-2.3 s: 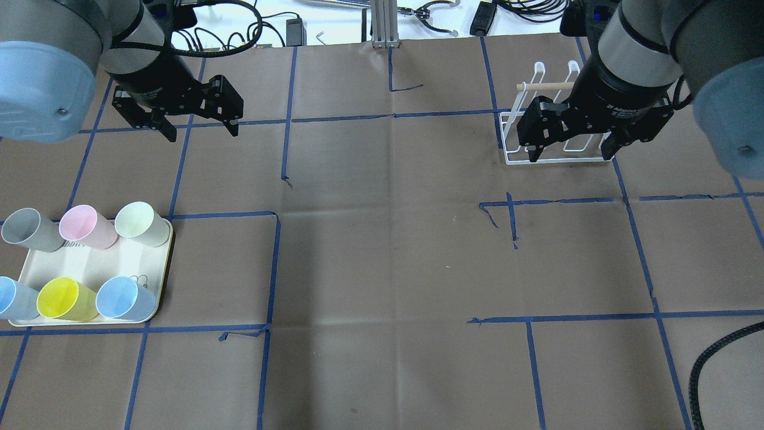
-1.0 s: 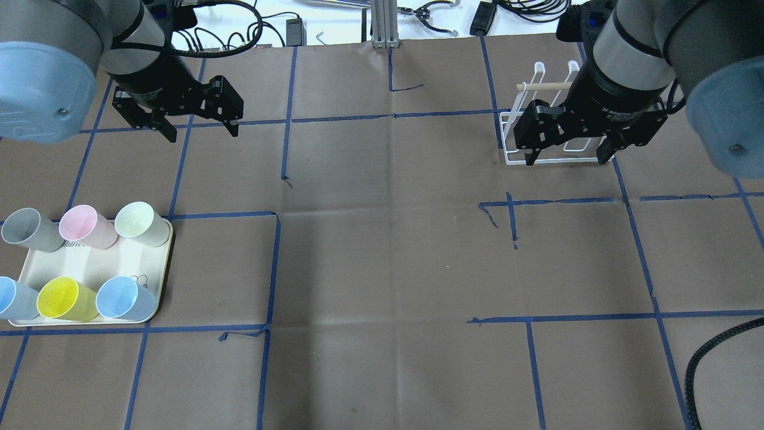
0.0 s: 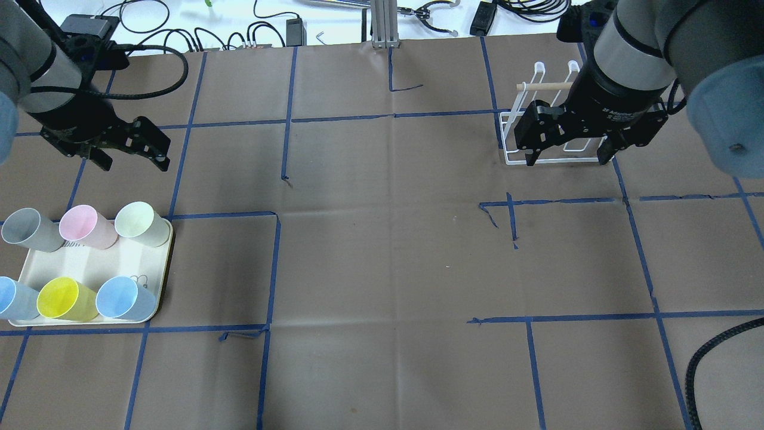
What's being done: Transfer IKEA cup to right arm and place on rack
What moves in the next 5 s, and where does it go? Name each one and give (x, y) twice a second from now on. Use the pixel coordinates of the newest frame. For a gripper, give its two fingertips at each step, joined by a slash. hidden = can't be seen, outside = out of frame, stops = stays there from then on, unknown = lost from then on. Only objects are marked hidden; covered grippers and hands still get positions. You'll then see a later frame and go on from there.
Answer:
white plastic cup: (142, 225) (142, 225) (142, 225) (142, 225) (142, 225) (142, 226) (138, 230) (122, 212) (120, 164) (148, 112) (196, 67)
robot's left gripper: (113, 166)/(166, 166) (79, 187)/(128, 188) (107, 199)/(152, 199) (129, 213)/(170, 212) (133, 219)/(173, 218) (139, 223)/(173, 222) (150, 225)/(155, 225) (135, 212)/(137, 212) (130, 159)/(132, 159) (150, 112)/(152, 112) (203, 59)/(205, 59)
robot's right gripper: (530, 161)/(596, 160) (531, 161)/(596, 161) (531, 161)/(596, 160) (532, 161)/(597, 161) (532, 161)/(597, 161) (532, 162)/(597, 162) (528, 160)/(592, 161) (475, 145)/(529, 160) (471, 123)/(513, 162) (457, 104)/(486, 150) (442, 116)/(465, 162)

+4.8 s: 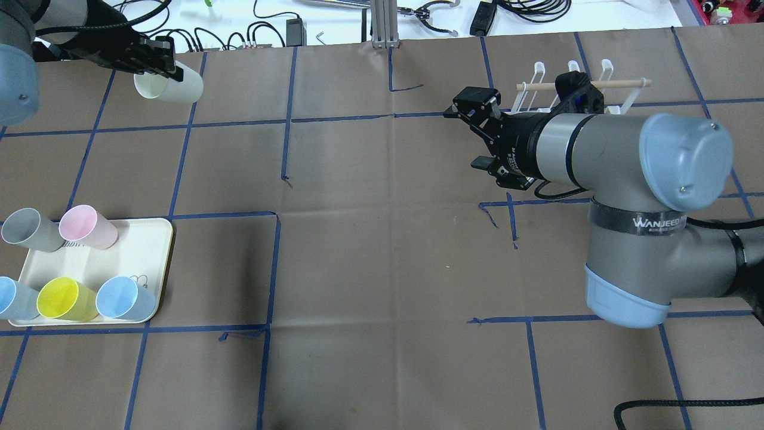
white plastic cup: (168, 82) (237, 52) (301, 67) (347, 88) (369, 99) (375, 104) (383, 108) stops
robot's left gripper: (179, 77)/(181, 77) (239, 51)/(240, 51) (302, 76)/(304, 76) (348, 101)/(349, 101) (372, 116)/(373, 116) (375, 119)/(376, 120) (384, 124)/(385, 125) stops
robot's right gripper: (449, 113)/(474, 159) (438, 118)/(459, 165) (438, 118)/(457, 167) (439, 117)/(458, 166) (441, 112)/(461, 160) (447, 105)/(467, 153) (426, 100)/(443, 151) (402, 93)/(419, 144) (394, 88)/(409, 139) (388, 83)/(403, 134) (386, 78)/(401, 128)

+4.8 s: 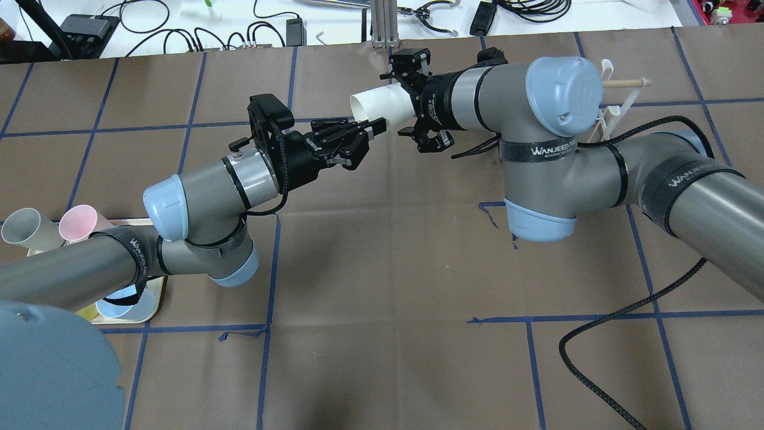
white plastic cup: (382, 106) (382, 107) (381, 110) (381, 110) (395, 93) (427, 72) (508, 40) (535, 28) (542, 34) (543, 51) (539, 67)
robot's left gripper: (384, 122)/(385, 122) (384, 122)/(385, 123) (383, 121)/(385, 122) (372, 113)/(388, 123) (351, 108)/(382, 126) (307, 99)/(337, 111) (267, 71)/(301, 68) (245, 50)/(286, 38) (230, 89)/(278, 78) (187, 147)/(245, 143) (148, 198)/(205, 197)
robot's right gripper: (386, 79)/(402, 130) (384, 81)/(399, 130) (380, 89)/(392, 125) (379, 89)/(391, 125) (382, 81)/(394, 117) (425, 45)/(442, 77) (501, 18)/(531, 32) outside/(557, 1) (532, 14)/(565, 13) (529, 33)/(561, 33) (526, 51)/(557, 51)

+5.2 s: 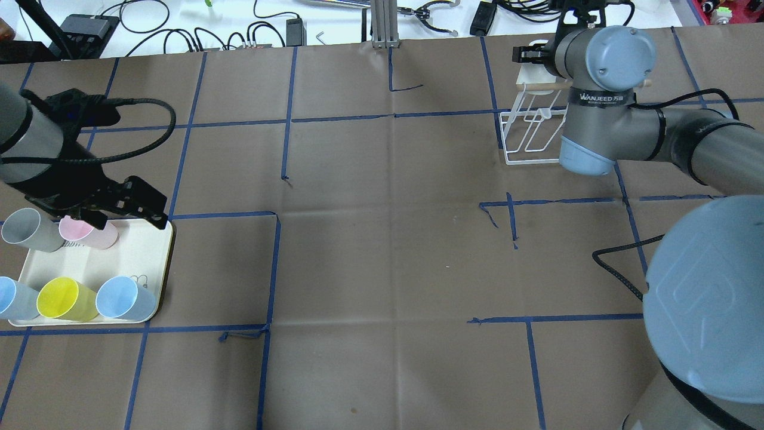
light blue plastic cup: (125, 299) (125, 299) (125, 299) (125, 299) (125, 299) (120, 299) (102, 283) (69, 229) (66, 142) (118, 52) (180, 11)
robot's left gripper: (111, 224)/(167, 223) (74, 267)/(128, 266) (84, 286)/(135, 285) (105, 292)/(152, 291) (119, 304)/(163, 302) (121, 309)/(152, 307) (119, 287)/(120, 287) (88, 230)/(89, 230) (70, 132)/(71, 132) (121, 37)/(122, 37) (176, 3)/(177, 3)
robot's right gripper: (525, 52)/(558, 52) (522, 48)/(566, 48) (522, 34)/(567, 34) (503, 2)/(547, 6) outside/(506, 12) (456, 7)/(478, 50) (450, 17)/(452, 69) (449, 34)/(445, 86) stops

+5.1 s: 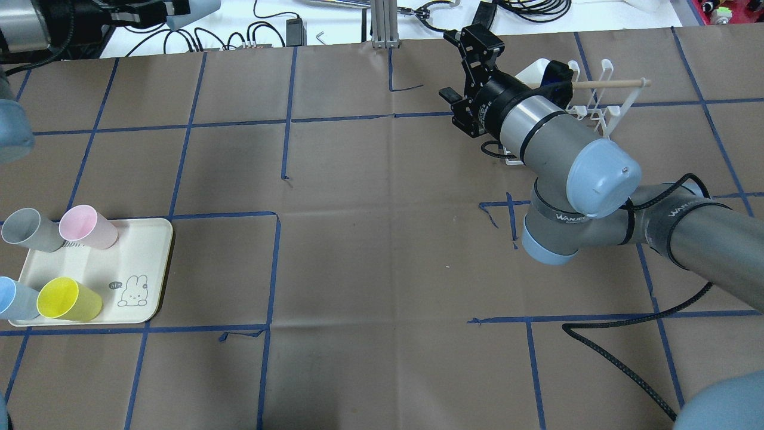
light blue plastic cup: (190, 5) (256, 18) (311, 42) (343, 56) (357, 77) stops
robot's left gripper: (190, 5)/(190, 6) (260, 36)/(260, 37) (315, 59)/(316, 60) (348, 74)/(348, 75) (360, 94)/(360, 95) (361, 96)/(361, 97) (360, 95)/(361, 96) (361, 94)/(361, 94) (361, 93)/(362, 94) (361, 93)/(362, 94) (353, 84)/(365, 96)
robot's right gripper: (449, 36)/(444, 88) (447, 39)/(443, 91) (433, 49)/(433, 99) (428, 54)/(429, 104) (399, 52)/(403, 102) (382, 55)/(388, 104) (367, 52)/(374, 101) (364, 45)/(372, 94) (364, 45)/(371, 93) (362, 52)/(368, 88) (362, 54)/(367, 88)

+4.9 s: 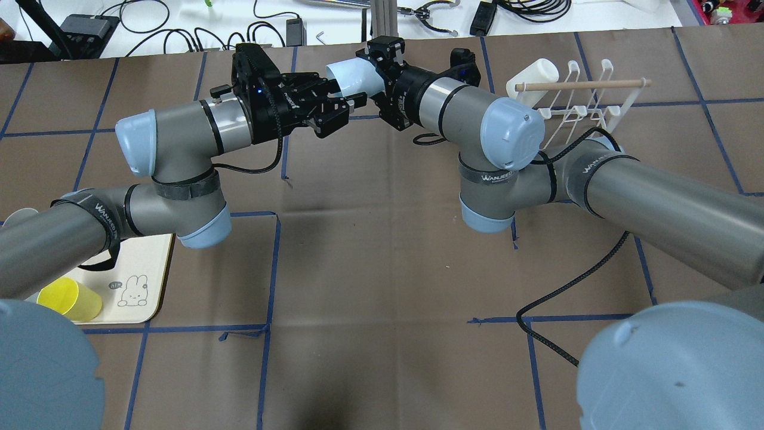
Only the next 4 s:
light blue plastic cup: (357, 78) (357, 78) (362, 77) (431, 57) (501, 37) (561, 21) (614, 27) (618, 35) (604, 63)
robot's left gripper: (355, 85)/(364, 95) (331, 73)/(359, 100) (282, 65)/(313, 90) (225, 69)/(261, 83) (207, 54)/(247, 58) (202, 63)/(248, 62) (178, 111)/(232, 109) (169, 134)/(227, 131) (168, 135)/(226, 132)
robot's right gripper: (362, 54)/(367, 88) (362, 53)/(367, 88) (368, 49)/(374, 83) (422, 27)/(432, 58) (497, 7)/(522, 20) outside (601, 3)/outside (603, 18)/(635, 12) (593, 42)/(624, 37)

